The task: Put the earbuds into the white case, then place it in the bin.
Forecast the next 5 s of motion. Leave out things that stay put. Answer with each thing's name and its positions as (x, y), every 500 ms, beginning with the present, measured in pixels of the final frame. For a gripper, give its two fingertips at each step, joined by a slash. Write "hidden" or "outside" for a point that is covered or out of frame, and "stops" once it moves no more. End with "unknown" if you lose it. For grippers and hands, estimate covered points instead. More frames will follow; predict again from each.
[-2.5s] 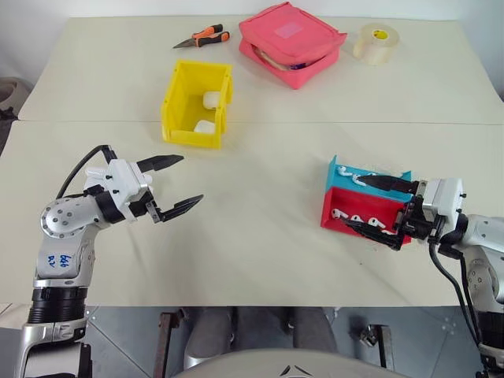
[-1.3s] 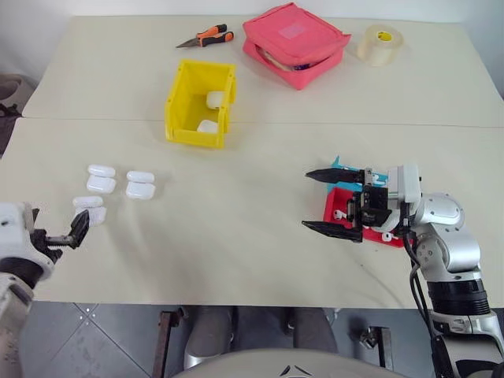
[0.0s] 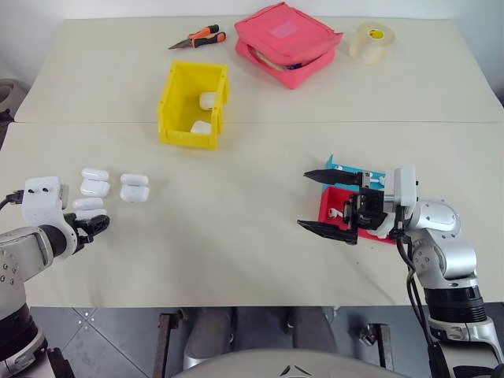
white earbud case: (88, 211) (151, 208) (229, 204) (295, 206) (300, 209) (306, 213) (309, 214) (310, 213) (309, 213) (308, 214) (305, 204)
white earbud: hidden hidden hidden (389, 235) (393, 238) (397, 241) (397, 241) (397, 241) (396, 242) (395, 240) (351, 182)
red and blue tray: (364, 202) (366, 202) (368, 203) (369, 203) (373, 205) (376, 207) (376, 207) (376, 207) (376, 207) (376, 207) (373, 204)
left gripper: (72, 214)/(108, 218) (140, 206)/(167, 221) (223, 195)/(242, 224) (293, 190)/(306, 230) (298, 193)/(310, 235) (304, 196)/(314, 240) (307, 198)/(318, 241) (307, 197)/(319, 240) (306, 197)/(317, 240) (306, 198)/(317, 241) (304, 190)/(311, 231)
right gripper: (303, 174)/(297, 221) (340, 186)/(328, 230) (386, 199)/(367, 241) (428, 218)/(402, 253) (420, 225)/(398, 259) (413, 232)/(395, 265) (404, 232)/(392, 254) (398, 235)/(387, 252) (396, 238)/(390, 246) (395, 235)/(387, 245) (352, 173)/(342, 187)

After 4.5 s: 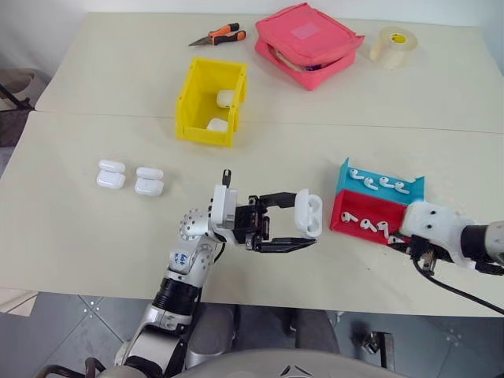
white earbud case: (308, 214) (305, 204) (302, 200) (300, 199) (296, 196) (292, 193) (288, 191) (292, 188) (295, 186) (293, 187) (293, 190)
white earbud: (395, 240) (351, 182) (320, 176) (307, 183) (302, 183) (297, 183) (292, 183) (296, 180) (298, 177) (297, 179) (297, 181)
white earbud: (400, 188) (395, 184) (393, 183) (393, 183) (392, 183) (391, 183) (389, 182) (393, 184) stops
red and blue tray: (376, 207) (373, 204) (371, 203) (371, 203) (370, 203) (369, 202) (368, 202) (370, 203) stops
left gripper: (306, 198)/(317, 241) (304, 190)/(311, 231) (301, 188)/(307, 227) (298, 187)/(305, 225) (295, 185)/(302, 222) (291, 182)/(300, 218) (287, 180)/(297, 215) (290, 179)/(301, 213) (292, 177)/(305, 209) (291, 178)/(302, 210) (291, 180)/(302, 213)
right gripper: (395, 235)/(387, 245) (352, 173)/(342, 187) (321, 166)/(311, 179) (309, 173)/(300, 185) (338, 178)/(323, 194) (390, 186)/(368, 211) (442, 194)/(412, 228) (418, 173)/(396, 207) (395, 164)/(382, 195) (398, 176)/(391, 195) (393, 180)/(388, 193)

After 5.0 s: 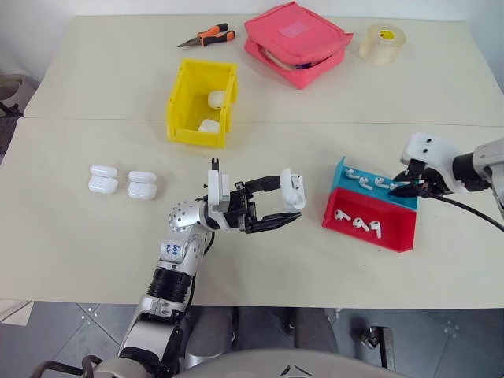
white earbud case: (293, 190) (295, 191) (301, 187) (309, 185) (313, 181) (313, 180) (313, 174) (288, 186) (298, 202) (294, 197) (266, 175)
white earbud: (297, 181) (298, 182) (306, 178) (315, 176) hidden (318, 170) (318, 165) (296, 179) hidden hidden hidden
white earbud: (396, 187) (395, 187) (387, 178) (352, 168) (318, 173) (318, 181) (318, 181) (296, 192) hidden hidden hidden
left gripper: (291, 180)/(302, 213) (292, 181)/(303, 214) (299, 177)/(309, 211) (308, 174)/(314, 209) (312, 171)/(320, 207) (312, 171)/(319, 206) (311, 165)/(318, 199) (287, 173)/(291, 207) (298, 187)/(297, 218) (293, 182)/(294, 214) (262, 157)/(272, 185)
right gripper: (393, 180)/(388, 193) (392, 182)/(389, 191) (388, 171)/(384, 180) (355, 157)/(348, 165) (320, 161)/(314, 169) (322, 170)/(316, 178) (324, 171)/(314, 185) (358, 184)/(346, 199) (294, 187)/(291, 191) (332, 193)/(327, 199) (356, 184)/(344, 202)

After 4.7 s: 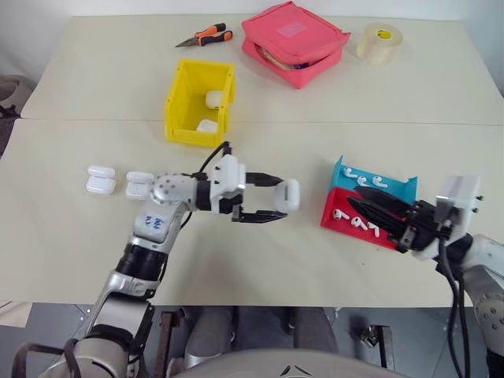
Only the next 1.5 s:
white earbud case: (287, 196) (251, 160) (215, 125) (200, 113)
left gripper: (285, 181)/(288, 214) (246, 140)/(260, 166) (208, 100)/(232, 117) (191, 91)/(218, 113)
right gripper: (354, 187)/(347, 198) (357, 182)/(341, 205) (360, 176)/(335, 212) (360, 177)/(334, 219)

